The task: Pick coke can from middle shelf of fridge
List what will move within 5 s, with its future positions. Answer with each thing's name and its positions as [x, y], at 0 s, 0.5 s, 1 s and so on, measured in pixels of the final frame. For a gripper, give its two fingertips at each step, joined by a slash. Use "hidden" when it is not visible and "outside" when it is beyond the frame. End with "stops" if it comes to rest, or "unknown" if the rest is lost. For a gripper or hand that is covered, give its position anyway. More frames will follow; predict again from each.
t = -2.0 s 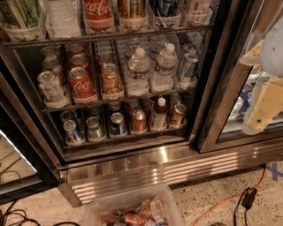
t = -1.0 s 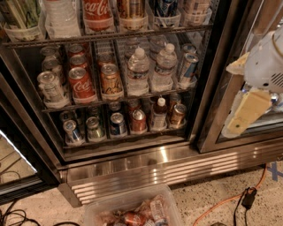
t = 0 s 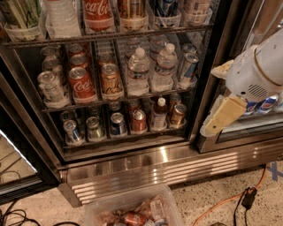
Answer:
robot gripper: [211, 72]/[202, 134] [194, 79]/[184, 137] [158, 92]/[146, 146] [131, 99]/[117, 153] [118, 99]/[105, 155] [106, 99]/[91, 155] [95, 102]/[75, 154] [92, 98]/[66, 148] [92, 94]/[64, 143] [93, 89]/[63, 138] [98, 83]/[65, 129]

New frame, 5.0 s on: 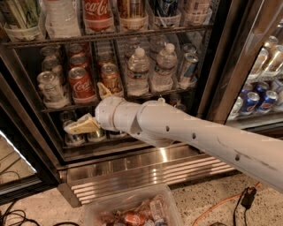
robot gripper: [98, 83]/[65, 129] [90, 87]/[63, 121] [91, 86]/[62, 121] [95, 84]/[64, 119] [100, 83]/[68, 115] [95, 83]/[70, 107] [91, 78]/[69, 103] [91, 78]/[69, 102] [92, 79]/[69, 101] [90, 78]/[68, 97] [89, 75]/[69, 92]

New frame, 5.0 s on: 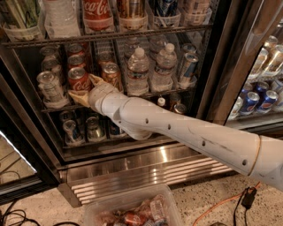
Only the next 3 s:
red Coca-Cola can: [80, 83] [80, 83] [80, 83] [78, 82] [73, 83] [73, 92] [80, 102]
red Coca-Cola can: [80, 71] [80, 71] [80, 71] [80, 72] [80, 77] [82, 83] [81, 83]
red Coca-Cola can: [79, 59] [79, 59] [79, 59] [79, 60] [79, 64] [79, 70] [79, 70]
robot gripper: [89, 75]/[69, 92] [89, 75]/[70, 92] [89, 73]/[69, 92] [86, 73]/[67, 93] [80, 73]/[62, 97] [80, 80]/[63, 107] [88, 90]/[69, 115]

